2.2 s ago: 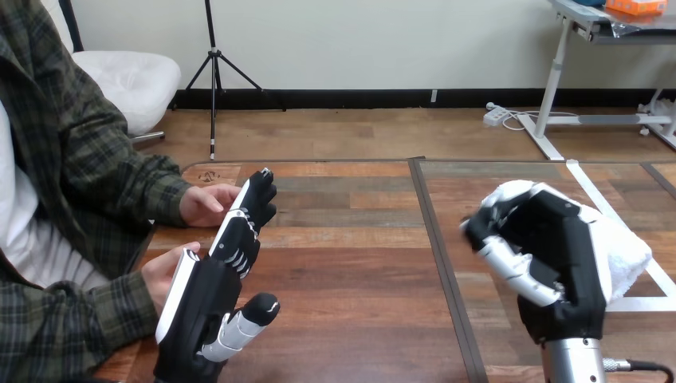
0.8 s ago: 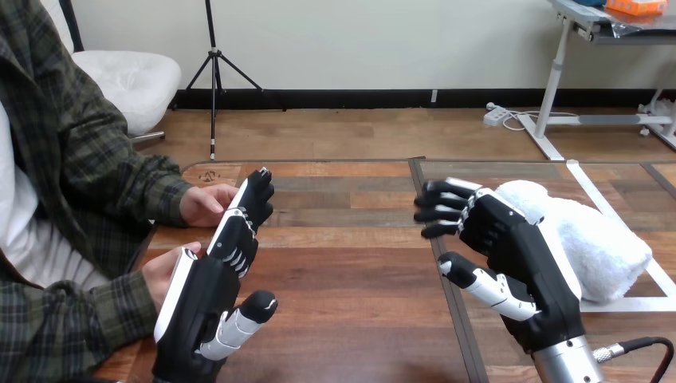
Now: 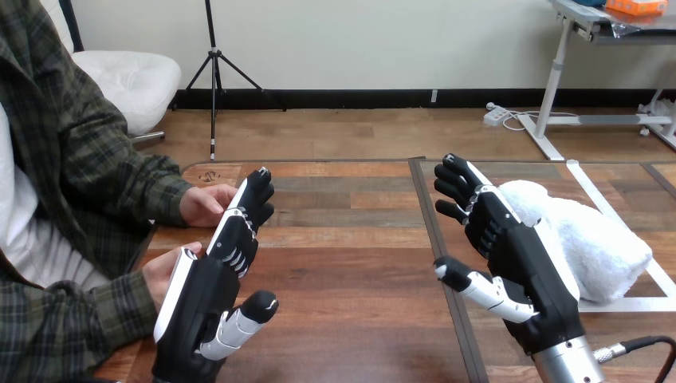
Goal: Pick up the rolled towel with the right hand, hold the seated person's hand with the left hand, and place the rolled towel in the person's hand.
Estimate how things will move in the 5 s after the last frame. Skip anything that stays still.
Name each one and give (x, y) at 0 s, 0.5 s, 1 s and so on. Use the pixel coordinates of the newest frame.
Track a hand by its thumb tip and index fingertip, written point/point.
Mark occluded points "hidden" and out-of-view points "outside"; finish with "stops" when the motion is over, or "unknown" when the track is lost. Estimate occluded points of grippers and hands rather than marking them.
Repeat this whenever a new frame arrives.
left robot hand: (271, 300)/(264, 168) (271, 300)/(264, 168) (272, 300)/(266, 169) (276, 299)/(268, 169) (277, 299)/(270, 169) (278, 298)/(271, 169) (278, 298)/(271, 169) (278, 304)/(268, 176) (277, 312)/(266, 185) (265, 318)/(255, 186) (248, 333)/(244, 188)
right robot hand: (437, 266)/(447, 158) (430, 269)/(450, 159) (445, 237)/(480, 142) (455, 213)/(508, 120) (477, 184)/(532, 88) (493, 165)/(549, 73) (500, 161)/(553, 83) (502, 190)/(552, 123) (510, 223)/(556, 168) (514, 237)/(559, 186) (504, 236)/(550, 185)
human hand on the right: (222, 210)/(244, 203) (222, 210)/(244, 203) (222, 211)/(244, 204) (221, 212)/(243, 205) (219, 212)/(242, 206) (218, 213)/(241, 207) (218, 214)/(240, 207) (217, 214)/(237, 214) (217, 214)/(234, 219) stops

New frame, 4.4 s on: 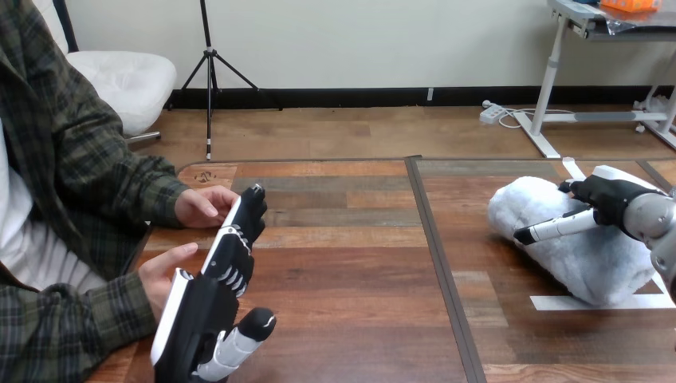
rolled white towel: (571, 241) (565, 240) (559, 240) (553, 240) (551, 246) (549, 263) (544, 269) (528, 271) (504, 267) (481, 260) (467, 237)
left robot hand: (268, 315)/(258, 186) (252, 330)/(246, 187) (235, 346)/(235, 188) (221, 358)/(225, 190) (217, 360)/(223, 190) (226, 356)/(230, 186) (230, 349)/(233, 182) (233, 342)/(239, 179) (235, 340)/(241, 179) (240, 340)/(244, 180) (263, 351)/(257, 182)
right robot hand: (515, 237)/(561, 186) (506, 236)/(551, 185) (497, 235)/(542, 185) (492, 235)/(535, 185) (504, 241)/(535, 191) (510, 252)/(528, 206) (500, 255)/(520, 213) (483, 252)/(507, 213) (463, 240)/(491, 205) (446, 226)/(478, 194) (443, 199)/(475, 169)

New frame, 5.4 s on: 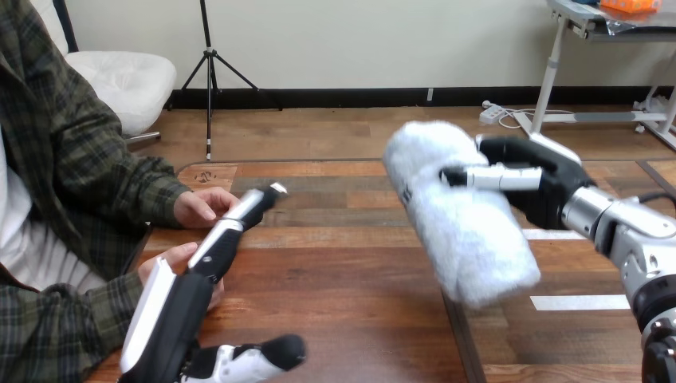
rolled white towel: (461, 213) (454, 211) (447, 210) (442, 216) (439, 221) (440, 223) (444, 224) (448, 224) (446, 217) (440, 200) (432, 202)
left robot hand: (301, 347)/(282, 188) (283, 340)/(251, 183) (266, 333)/(220, 179) (228, 324)/(180, 178) (182, 315)/(146, 175) (134, 319)/(118, 183) (117, 346)/(106, 224) (131, 367)/(119, 259) (136, 365)/(124, 262) (135, 362)/(129, 264) (130, 355)/(129, 269)
right robot hand: (441, 175)/(474, 143) (436, 174)/(467, 138) (430, 173)/(460, 132) (425, 178)/(453, 134) (425, 184)/(448, 134) (428, 187)/(450, 133) (437, 189)/(456, 129) (442, 189)/(462, 124) (439, 182)/(460, 112) (435, 164)/(453, 85) (431, 168)/(443, 77)
human hand on the left: (196, 245)/(220, 258) (197, 246)/(220, 258) (197, 246)/(221, 257) (199, 245)/(222, 256) (201, 245)/(223, 256) (202, 245)/(225, 256) (204, 245)/(226, 256) (206, 246)/(228, 256) (208, 248)/(230, 256) (210, 249)/(232, 258) (213, 251)/(235, 260)

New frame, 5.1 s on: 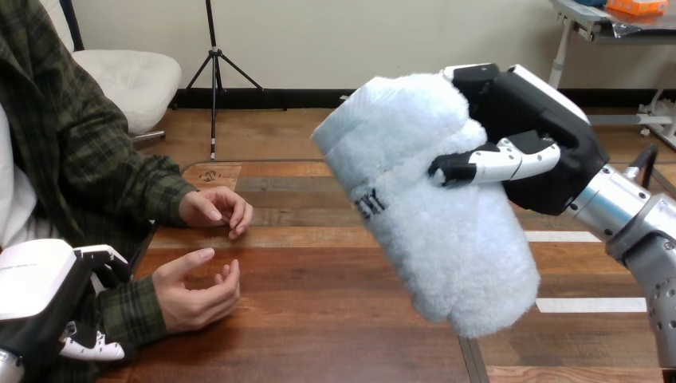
rolled white towel: (431, 203) (418, 208) (407, 209) (399, 203) (402, 202) (408, 198) (414, 196) (415, 193) (407, 190) (369, 195) (330, 203)
left robot hand: (129, 353)/(129, 270) (138, 346)/(134, 270) (146, 336)/(140, 260) (154, 329)/(143, 237) (167, 332)/(139, 219) (173, 335)/(138, 216) (170, 325)/(142, 223) (171, 315)/(143, 228) (175, 306)/(137, 229) (179, 300)/(132, 221) (181, 298)/(130, 216)
right robot hand: (430, 170)/(440, 76) (421, 175)/(426, 80) (409, 178)/(411, 80) (403, 174)/(401, 73) (405, 173)/(404, 71) (412, 168)/(410, 66) (417, 164)/(417, 62) (416, 160)/(417, 61) (405, 156)/(405, 61) (368, 163)/(359, 72) (324, 169)/(320, 89)
human hand on the left: (213, 252)/(236, 260) (218, 250)/(241, 259) (222, 236)/(246, 241) (224, 216)/(249, 216) (219, 217)/(246, 225) (211, 225)/(240, 232) (205, 219)/(237, 225) (198, 211)/(235, 217) (192, 199)/(235, 205) (183, 190)/(231, 199) (172, 176)/(240, 226)

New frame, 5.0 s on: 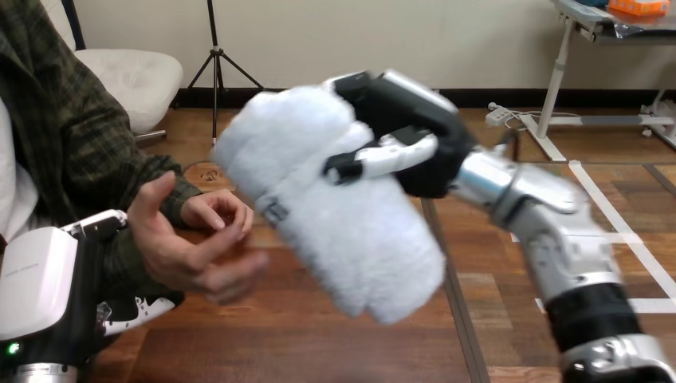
rolled white towel: (330, 203) (301, 219) (287, 220) (277, 226) (266, 233) (261, 238) (257, 243) (252, 246) (244, 244) (243, 238) (247, 229)
left robot hand: (181, 298)/(130, 216) (196, 297)/(152, 219) (213, 298)/(169, 221) (215, 300)/(171, 223) (214, 303)/(169, 226) (211, 305)/(166, 220) (208, 306)/(162, 213) (206, 307)/(155, 203) (206, 308)/(139, 187) (206, 300)/(132, 178) (207, 286)/(133, 174)
right robot hand: (324, 169)/(320, 89) (293, 187)/(287, 111) (277, 186)/(272, 114) (266, 193)/(262, 121) (255, 202)/(252, 129) (251, 207)/(251, 135) (250, 211)/(251, 141) (253, 213)/(251, 145) (276, 208)/(247, 147) (311, 209)/(267, 153) (353, 213)/(304, 160)
human hand on the left: (172, 176)/(240, 226) (175, 189)/(259, 226) (185, 191)/(261, 198) (186, 191)/(251, 191) (184, 191)/(238, 191) (183, 194)/(235, 196) (182, 197)/(233, 201) (181, 200)/(231, 208) (178, 207)/(227, 219) (177, 201)/(225, 210) (178, 186)/(226, 188)

